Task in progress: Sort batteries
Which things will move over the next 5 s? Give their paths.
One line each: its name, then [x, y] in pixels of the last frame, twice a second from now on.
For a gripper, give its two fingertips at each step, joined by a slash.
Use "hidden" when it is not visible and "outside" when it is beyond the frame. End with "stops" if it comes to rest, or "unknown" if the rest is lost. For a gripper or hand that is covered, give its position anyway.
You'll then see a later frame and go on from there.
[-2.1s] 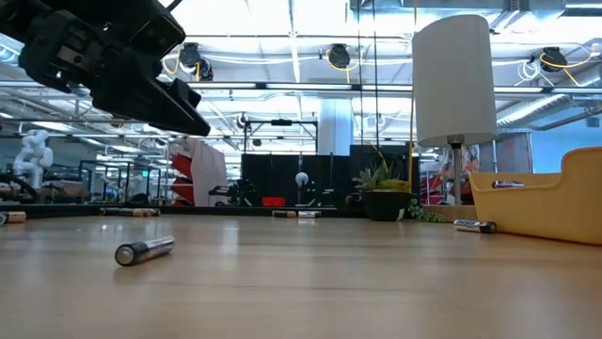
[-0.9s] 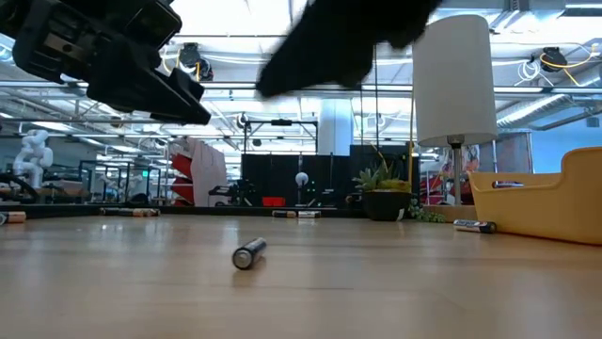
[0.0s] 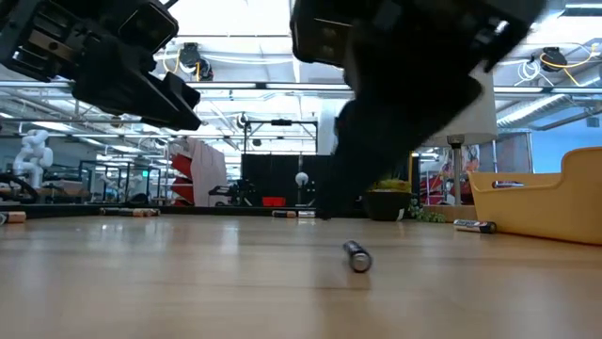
black and silver battery: [357, 256] [430, 258] hidden hidden hidden hidden hidden hidden hidden hidden hidden
robot's left gripper: [197, 128]/[174, 118] [197, 128]/[174, 119] [197, 128]/[174, 118] [197, 128]/[174, 119] [195, 127]/[172, 117] [196, 126]/[172, 117] [195, 127]/[172, 117] [195, 127]/[172, 117] [195, 127]/[172, 117] [195, 127]/[172, 118] [193, 72]/[162, 55]
robot's right gripper: [328, 202]/[325, 213] [421, 310]/[390, 276] [390, 291]/[370, 262] [541, 156]/[479, 164] outside outside outside outside outside outside outside

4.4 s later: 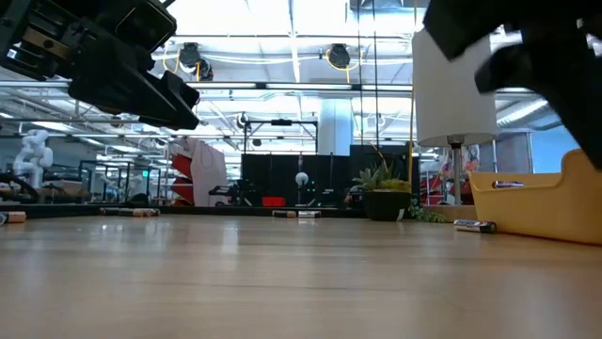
black and silver battery: [475, 226] [475, 226] [475, 226] [475, 226] [475, 226] [475, 226] [475, 226] [475, 226] [460, 226] [441, 227] [422, 229]
robot's left gripper: [195, 127]/[172, 118] [194, 88]/[166, 72] [188, 40]/[152, 18] [193, 35]/[157, 15] [225, 41]/[201, 28] [231, 29]/[207, 19] [232, 55]/[210, 48] [229, 63]/[206, 56] [226, 69]/[204, 62] stops
robot's right gripper: outside outside outside outside [600, 49]/[570, 66] [447, 159]/[453, 152] [454, 201]/[461, 195] [451, 204]/[458, 200] [471, 232]/[478, 227] [437, 221]/[440, 221] [418, 178]/[420, 179]

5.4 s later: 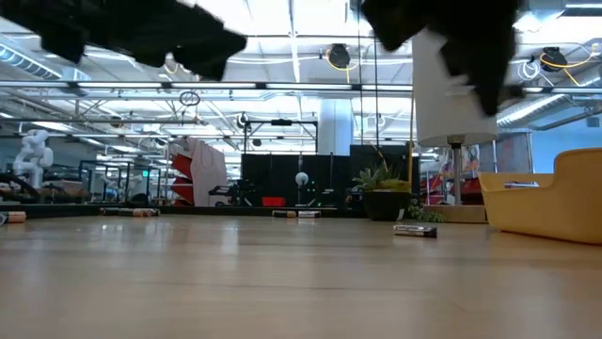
black and silver battery: [415, 231] [406, 233] [401, 234] [396, 236] [393, 236] [395, 236] [398, 236] [399, 235] hidden hidden hidden
robot's left gripper: [247, 42]/[222, 26] [365, 197]/[356, 194] [389, 265]/[385, 270] [387, 267]/[382, 273] [321, 148]/[315, 147] [205, 89]/[203, 87] [178, 47]/[163, 31] [167, 39]/[148, 21] [164, 39]/[144, 20] [157, 63]/[137, 45] [159, 74]/[139, 56]
robot's right gripper: [495, 108]/[495, 111] outside outside outside outside/[507, 21] [389, 175]/[407, 181] [386, 227]/[401, 225] [398, 256]/[400, 256] [388, 172]/[388, 172] [564, 18]/[564, 19] outside

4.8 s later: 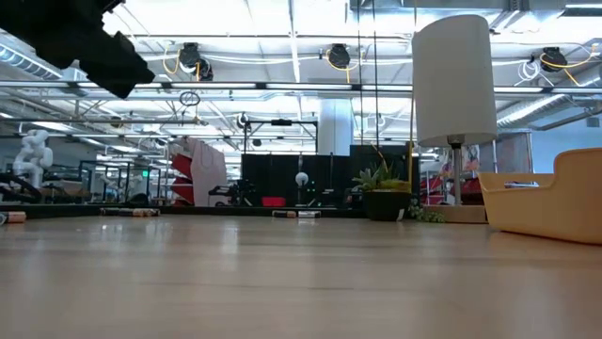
robot's left gripper: [154, 80]/[135, 63] [146, 52]/[120, 29] outside outside outside outside outside outside outside [129, 30]/[122, 26] outside
robot's right gripper: outside outside outside outside outside [379, 2]/[384, 3] [400, 30]/[402, 31] [408, 39]/[410, 40] [410, 38]/[411, 38] [406, 9]/[409, 9] outside

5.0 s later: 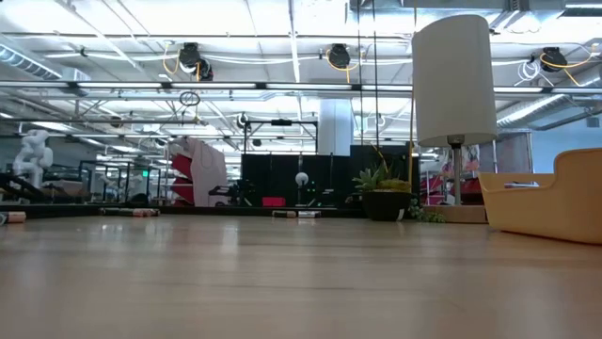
black and copper battery: hidden hidden hidden hidden hidden [346, 19] [422, 42] [504, 74] [533, 117] [550, 142] hidden
robot's left gripper: outside outside outside outside outside outside [204, 125]/[188, 130] [217, 147]/[200, 160] [228, 138]/[221, 146] [199, 54]/[181, 45] [178, 39]/[151, 24]
robot's right gripper: outside outside outside outside outside [302, 24]/[304, 27] [489, 102]/[488, 104] [498, 77]/[497, 78] [515, 96]/[517, 97] [575, 175]/[580, 176] [576, 173]/[591, 174]

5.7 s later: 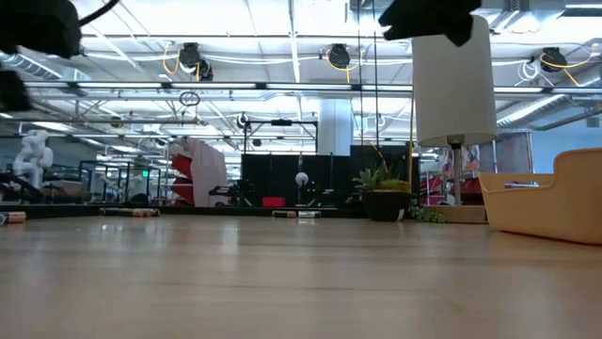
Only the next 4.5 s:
robot's right gripper: [379, 26]/[384, 37] [349, 83]/[353, 83] [334, 58]/[340, 59] [328, 52]/[334, 55] [333, 63]/[339, 67] [317, 25]/[320, 36] outside/[297, 15] outside outside/[318, 2] outside/[325, 15]

